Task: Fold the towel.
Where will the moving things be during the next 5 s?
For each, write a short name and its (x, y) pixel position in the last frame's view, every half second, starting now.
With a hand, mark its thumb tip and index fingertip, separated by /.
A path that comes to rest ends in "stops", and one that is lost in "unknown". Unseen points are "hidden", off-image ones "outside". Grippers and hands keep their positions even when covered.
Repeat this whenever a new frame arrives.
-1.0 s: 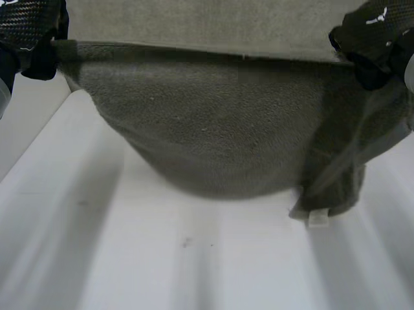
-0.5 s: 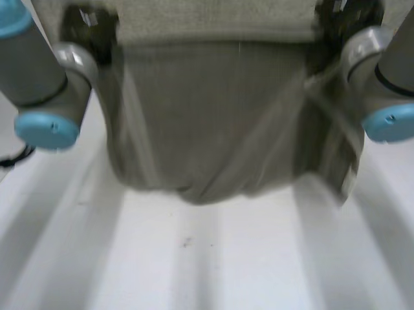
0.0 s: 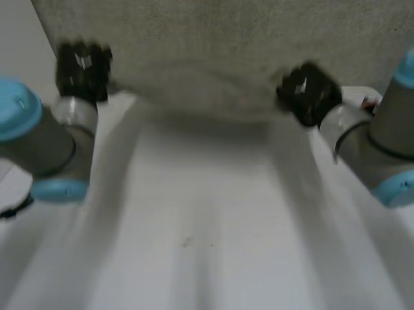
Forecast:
grey towel: (197, 92) (210, 128) (223, 164) (236, 194) (242, 179) (241, 174) (241, 174) (241, 174) (299, 183) (245, 176) (237, 184)
left robot hand: (105, 92)/(109, 77) (104, 138)/(108, 124) (99, 189)/(105, 176) (98, 227)/(105, 214) (137, 150)/(142, 134) (139, 148)/(150, 109) (121, 187)/(133, 125) (121, 200)/(127, 138) (118, 201)/(123, 140) (116, 201)/(120, 140) (118, 203)/(124, 141)
right robot hand: (292, 111)/(281, 102) (313, 163)/(306, 152) (341, 210)/(335, 196) (378, 219)/(362, 202) (344, 152)/(336, 135) (347, 145)/(335, 105) (362, 199)/(346, 163) (371, 198)/(364, 185) outside (228, 161)/(217, 141) (208, 204)/(181, 154)

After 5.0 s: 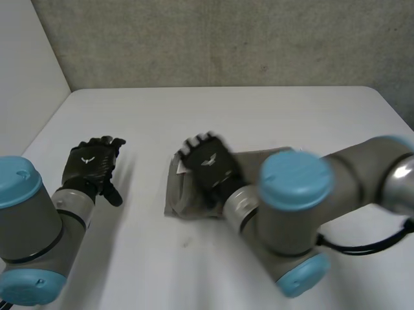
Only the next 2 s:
grey towel: (237, 184) (237, 184) (220, 184) (209, 185) (211, 187)
left robot hand: (118, 203)/(124, 141) (173, 205)/(187, 144) (166, 204)/(178, 144) (168, 186)/(174, 124) (186, 196)/(188, 140)
right robot hand: (208, 204)/(181, 154) (279, 199)/(268, 171) (232, 197)/(221, 180) (206, 185)/(194, 144) (238, 191)/(228, 140)

